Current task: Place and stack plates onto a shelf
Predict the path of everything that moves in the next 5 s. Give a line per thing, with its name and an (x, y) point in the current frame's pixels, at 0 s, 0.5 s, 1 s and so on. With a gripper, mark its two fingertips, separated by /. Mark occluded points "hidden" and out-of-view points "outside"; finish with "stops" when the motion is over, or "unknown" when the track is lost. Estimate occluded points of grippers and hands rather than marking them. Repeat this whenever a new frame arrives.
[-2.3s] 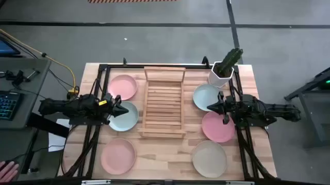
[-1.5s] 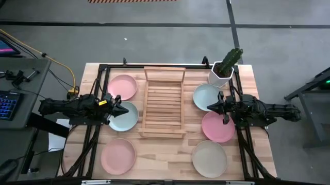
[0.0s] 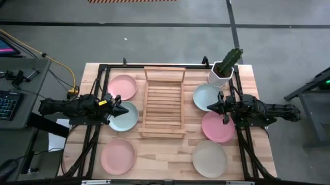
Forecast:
bright pink plate: (218, 126) (218, 126) (218, 126) (218, 126) (218, 126) (218, 126) (215, 124) (196, 112) (177, 101) (166, 91) (165, 87)
robot's right gripper: (207, 108)/(207, 108) (207, 108)/(207, 108) (217, 86)/(217, 86) (203, 108)/(204, 107) (204, 123)/(207, 123) (200, 124)/(203, 124) (202, 124)/(202, 124) (202, 121)/(202, 121) (185, 110)/(185, 110) (170, 106)/(170, 106) (166, 101)/(166, 101)

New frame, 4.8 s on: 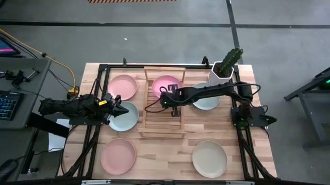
robot's left gripper: (129, 111)/(129, 111) (129, 111)/(129, 111) (129, 111)/(129, 111) (129, 111)/(129, 111) (129, 111)/(129, 111) (129, 111)/(129, 111) (129, 111)/(129, 111) (129, 111)/(129, 111) (126, 99)/(126, 99) (131, 92)/(131, 93) (137, 100)/(140, 104)
robot's right gripper: (170, 101)/(170, 101) (166, 100)/(166, 100) (166, 99)/(166, 98) (164, 99)/(164, 99) (162, 100)/(163, 95) (171, 108)/(171, 103) (181, 106)/(182, 101) (189, 108)/(190, 104) (189, 103)/(190, 99) (189, 98)/(191, 95) (202, 96)/(204, 92)

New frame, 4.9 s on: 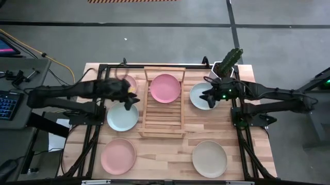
light blue plate: (123, 116) (123, 116) (123, 116) (123, 116) (124, 117) (130, 121) (143, 119) (156, 118) (168, 118) stops
robot's left gripper: (137, 96)/(140, 100) (140, 107)/(139, 114) (138, 103)/(134, 108) (136, 105)/(132, 110) (136, 106)/(135, 108) (135, 106)/(135, 106) (132, 90)/(132, 90) (150, 95)/(150, 95) (157, 108)/(157, 108) stops

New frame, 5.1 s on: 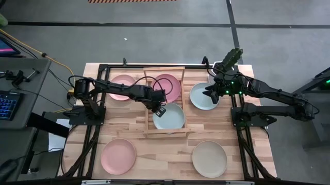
robot's left gripper: (155, 107)/(157, 109) (155, 91)/(157, 93) (151, 86)/(152, 88) (146, 83)/(147, 85) (146, 83)/(147, 85) (147, 84)/(148, 86) (146, 84)/(147, 87) (129, 90)/(131, 92) (128, 100)/(130, 101) (131, 95)/(134, 97) (139, 97)/(140, 100)
robot's right gripper: (203, 93)/(205, 89) (202, 92)/(205, 89) (200, 91)/(202, 88) (200, 89)/(201, 87) (200, 89)/(202, 86) (199, 88)/(201, 86) (199, 83)/(201, 81) stops

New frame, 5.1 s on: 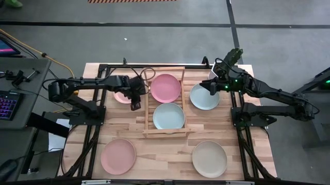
pale pink plate: (127, 90) (127, 90) (127, 90) (127, 89) (129, 88) (143, 87) (163, 89) (165, 89) stops
robot's left gripper: (140, 98)/(140, 101) (134, 101)/(135, 104) (133, 97)/(134, 100) (132, 99)/(132, 102) (131, 100)/(131, 100) (137, 99)/(137, 99) (160, 104)/(160, 104) (160, 100)/(160, 100) (163, 96)/(162, 100) (160, 94)/(161, 101) (159, 85)/(159, 89)
robot's right gripper: (200, 84)/(202, 82) (200, 85)/(202, 83) (200, 85)/(202, 83) (200, 85)/(202, 83) (200, 85)/(202, 83) (200, 85)/(202, 83) (200, 85)/(202, 83) (200, 85)/(202, 83) (200, 85)/(202, 83) (200, 85)/(202, 83) (200, 91)/(202, 89)

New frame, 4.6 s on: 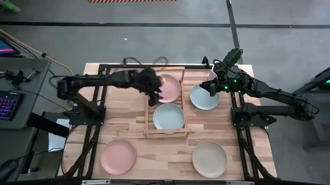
light blue plate: (205, 96) (205, 96) (205, 96) (205, 96) (206, 95) (193, 100) (175, 109) (169, 116) stops
robot's left gripper: (161, 93)/(162, 98) (155, 84)/(155, 88) (152, 80)/(152, 84) stops
robot's right gripper: (200, 85)/(202, 83) (199, 97)/(202, 95) (196, 108)/(199, 104) (196, 108)/(199, 105) (198, 108)/(200, 105) (194, 107)/(194, 107) (184, 120)/(184, 120) (184, 124)/(184, 124) (181, 125)/(181, 125) (183, 124)/(178, 119) (201, 117)/(198, 110)

